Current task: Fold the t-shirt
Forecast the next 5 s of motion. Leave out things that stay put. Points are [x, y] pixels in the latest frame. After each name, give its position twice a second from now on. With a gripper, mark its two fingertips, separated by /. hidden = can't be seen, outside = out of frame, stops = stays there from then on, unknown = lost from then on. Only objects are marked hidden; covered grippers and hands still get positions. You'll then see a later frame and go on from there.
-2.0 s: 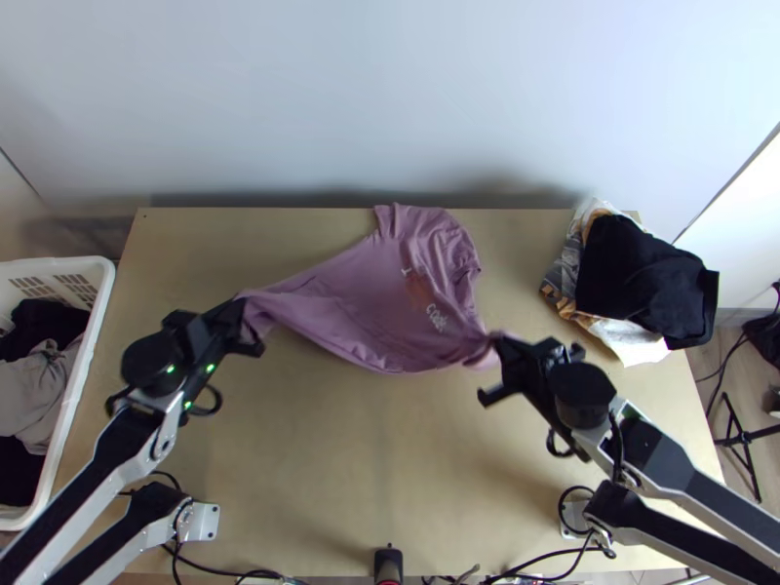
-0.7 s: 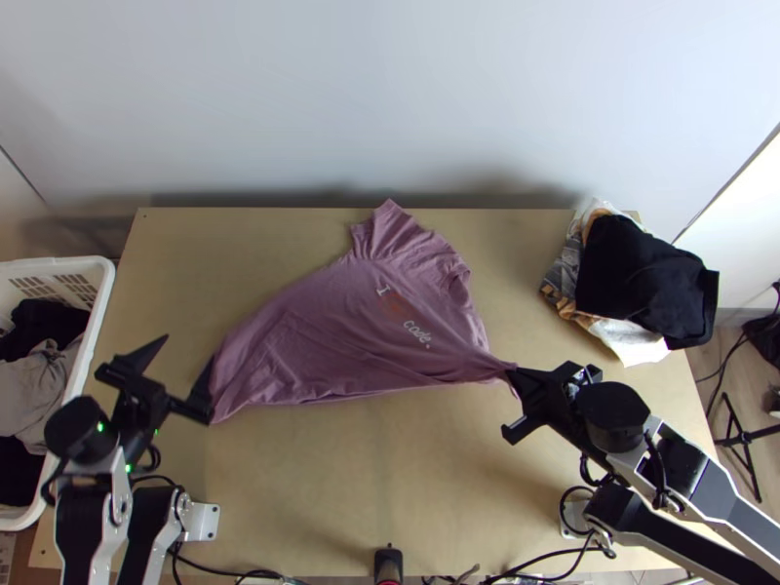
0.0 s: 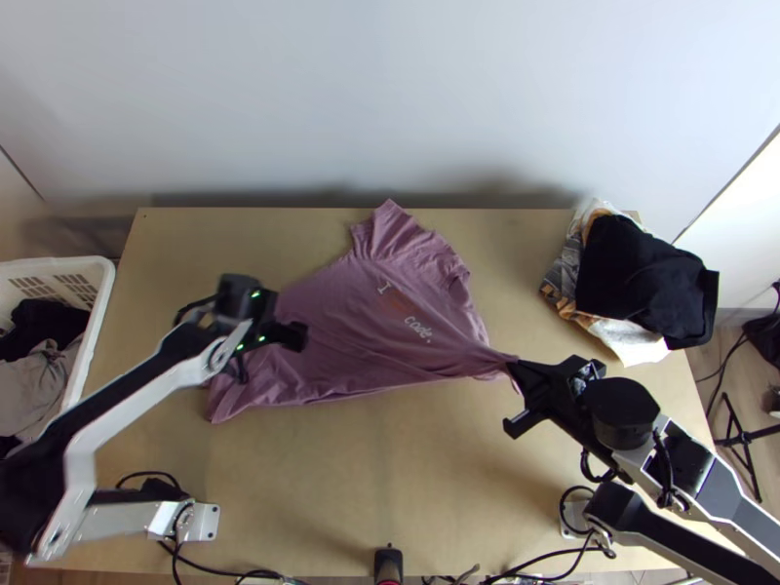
robot's left gripper: [270, 317]/[306, 330] [278, 320]/[313, 331] [293, 332]/[316, 341] [302, 340]/[302, 340] [278, 319]/[297, 326] [286, 332]/[299, 338] [277, 337]/[297, 344] [283, 329]/[302, 336] [299, 338]/[299, 338] [284, 323]/[306, 329] [288, 323]/[310, 330]
robot's right gripper: [505, 361]/[506, 361] [512, 351]/[513, 351] [515, 348]/[516, 347] [518, 345]/[519, 345] [515, 344]/[516, 343] [517, 339]/[518, 338] [521, 338]/[522, 337] [522, 337]/[522, 337] [522, 334]/[523, 334] stops

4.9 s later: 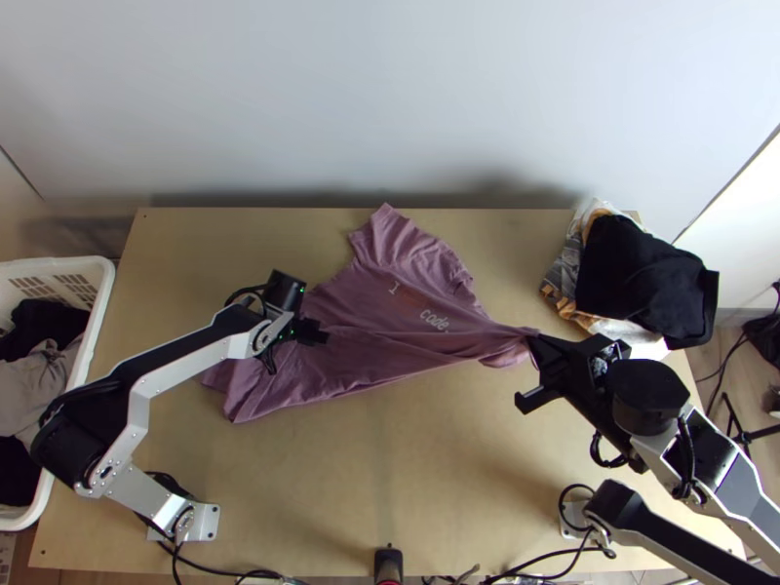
mauve printed t-shirt: [368, 322] [369, 322] [369, 322] [369, 322] [370, 322] [372, 320] [373, 302] [372, 263] [367, 248] [335, 307] [390, 441]
robot's left gripper: [287, 323]/[309, 329] [294, 326]/[316, 333] [306, 322]/[317, 325] [286, 322]/[316, 330] [298, 327]/[328, 337] [321, 335]/[324, 336] [290, 286]/[294, 286] [199, 171]/[202, 171] outside outside outside
robot's right gripper: [525, 333]/[526, 332] [527, 331]/[528, 331] [527, 330]/[528, 330] [527, 329]/[528, 329] [527, 328]/[528, 328] [527, 327]/[528, 327] [539, 312]/[540, 311] [585, 209]/[586, 208] [726, 97]/[728, 97] outside [705, 292]/[705, 291]

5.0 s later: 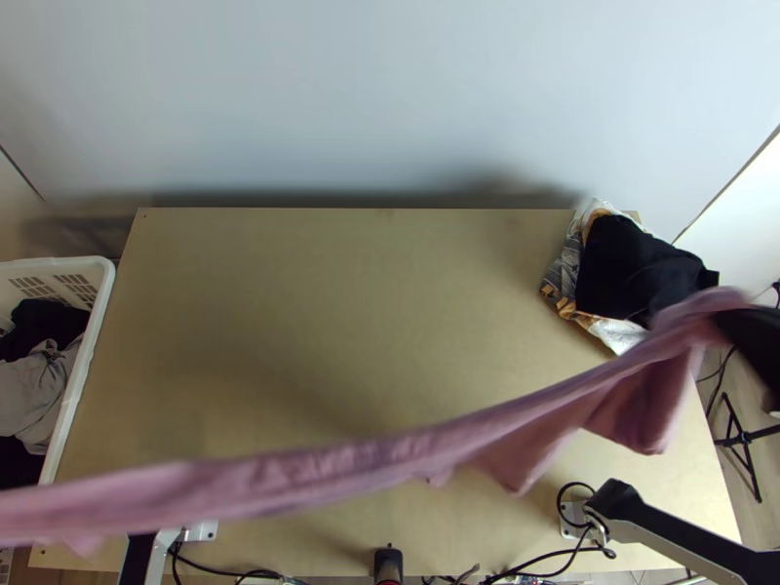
mauve printed t-shirt: [390, 441] [347, 443] [344, 390] [355, 353] [362, 307] [361, 296] [363, 315] [366, 329] stops
robot's left gripper: outside [124, 356]/[124, 356] [180, 290]/[180, 290] [220, 255]/[220, 255] [235, 219]/[235, 219] [232, 209]/[232, 209] [228, 242]/[228, 242] [228, 288]/[228, 288] [207, 311]/[243, 307] [209, 350]/[246, 349] [209, 375]/[246, 374]
robot's right gripper: [705, 292]/[705, 291] [518, 294]/[518, 294] [467, 271]/[467, 271] [478, 221]/[478, 221] [481, 178]/[482, 178] [477, 172]/[478, 172] [463, 219]/[464, 219] [456, 268]/[457, 268] [436, 308]/[474, 294] [469, 353]/[509, 344] [484, 386]/[523, 377]

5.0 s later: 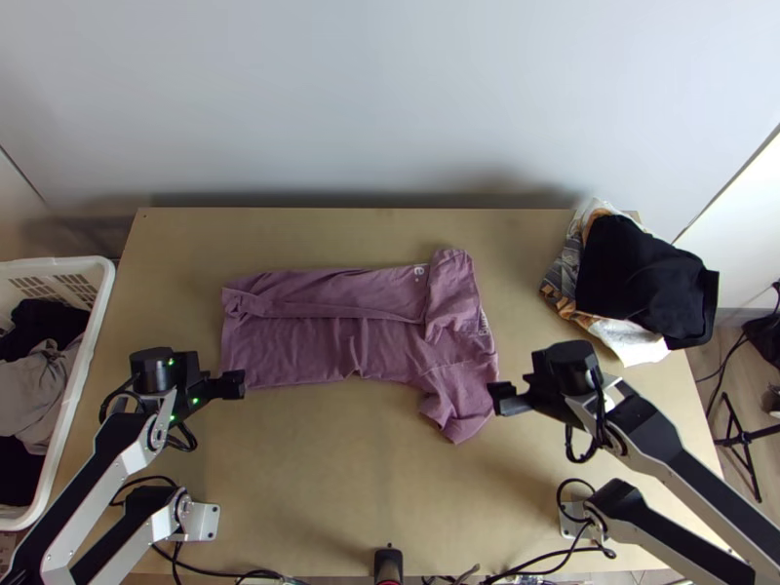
mauve printed t-shirt: [368, 332] [368, 332] [368, 332] [368, 332] [368, 332] [367, 328] [362, 318] [361, 309] [361, 301] stops
robot's left gripper: [209, 375]/[246, 374] [207, 386]/[244, 385] [216, 384]/[252, 384] [216, 384]/[253, 384] [228, 381]/[252, 381] [229, 366]/[229, 366] [209, 333]/[209, 333] [188, 302]/[188, 302] [187, 286]/[187, 286] [202, 293]/[202, 293] [180, 303]/[211, 281]
robot's right gripper: [484, 386]/[523, 377] [488, 398]/[527, 389] [485, 398]/[523, 391] [468, 419]/[504, 412] [461, 420]/[483, 415] [475, 384]/[476, 384] [473, 325]/[474, 325] [473, 266]/[473, 266] [478, 249]/[478, 250] [478, 259]/[478, 259] [472, 259]/[507, 270]

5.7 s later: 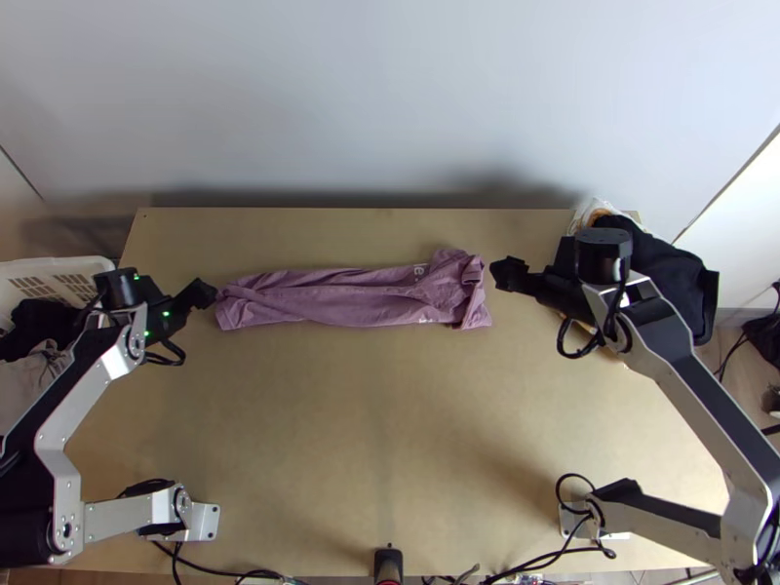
mauve printed t-shirt: [362, 296] [363, 296] [365, 296] [363, 297] [342, 306] [339, 310] [359, 308] [374, 306] [386, 303] [394, 302] [399, 301]
robot's left gripper: [190, 312]/[217, 290] [219, 315]/[244, 294] [242, 309]/[263, 295] [245, 311]/[246, 310] [212, 339]/[213, 338] [223, 322]/[224, 321] [276, 312]/[278, 312] [328, 301]/[330, 301] [375, 289]/[377, 289] [414, 280]/[416, 281] [430, 275]/[465, 282]
robot's right gripper: [487, 263]/[526, 274] [498, 269]/[538, 281] [511, 269]/[552, 282] [522, 259]/[563, 273] [522, 257]/[563, 271] [521, 260]/[562, 274] [517, 268]/[558, 282] [518, 283]/[558, 296] [522, 296]/[562, 309] [526, 304]/[565, 317] [526, 310]/[565, 323]

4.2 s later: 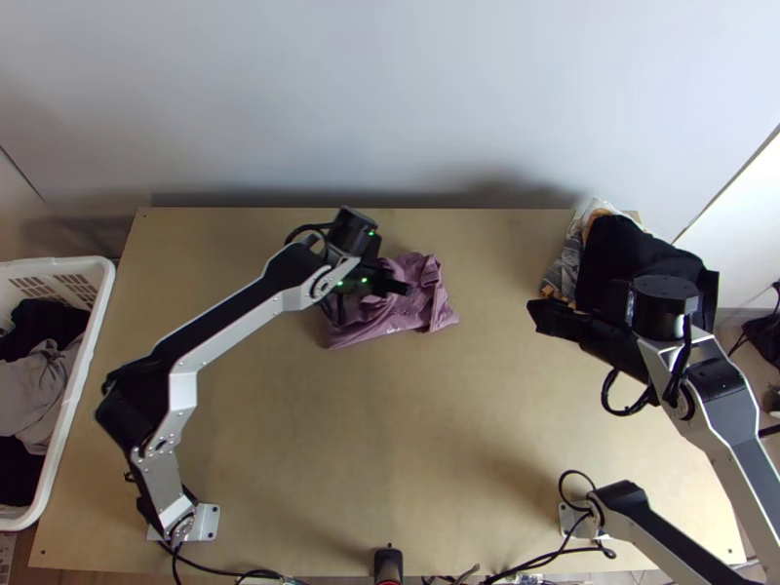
robot's left gripper: [392, 284]/[393, 285] [426, 281]/[429, 282] [437, 264]/[475, 267] [392, 246]/[432, 252] [308, 252]/[350, 264] [243, 262]/[290, 269] [189, 276]/[239, 276] [148, 278]/[202, 277] [122, 290]/[176, 288] [123, 288]/[176, 286] [100, 285]/[154, 281]
robot's right gripper: [524, 301]/[564, 314] [526, 306]/[565, 319] [526, 312]/[564, 325] [514, 320]/[550, 335] [463, 340]/[494, 354] [420, 349]/[454, 351] [376, 337]/[411, 337] [377, 294]/[410, 300] [380, 305]/[415, 311] [374, 330]/[410, 333] [364, 317]/[400, 322]

